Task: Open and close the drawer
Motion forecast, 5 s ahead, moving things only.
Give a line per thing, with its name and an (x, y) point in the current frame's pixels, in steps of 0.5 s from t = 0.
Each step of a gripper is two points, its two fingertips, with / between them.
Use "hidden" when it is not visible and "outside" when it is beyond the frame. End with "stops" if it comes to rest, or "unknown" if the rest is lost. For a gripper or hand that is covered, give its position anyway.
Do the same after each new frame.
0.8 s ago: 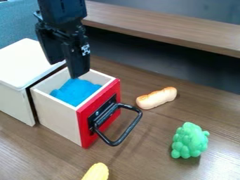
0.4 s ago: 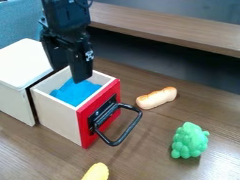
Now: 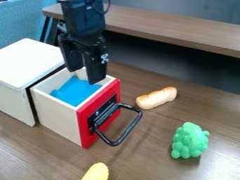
wooden drawer with red front and black handle: (80, 104) (80, 104) (80, 104) (80, 104) (80, 104) (79, 104) (69, 100) (55, 94) (45, 90) (36, 87) (34, 86)
black robot gripper: (75, 70)/(97, 81) (97, 85)/(118, 98) (109, 96)/(131, 110) (109, 101)/(133, 113) (109, 105)/(136, 116) (108, 106)/(134, 115) (96, 101)/(120, 109) (77, 94)/(100, 103) (61, 89)/(84, 100) (49, 84)/(71, 98) (45, 83)/(68, 97)

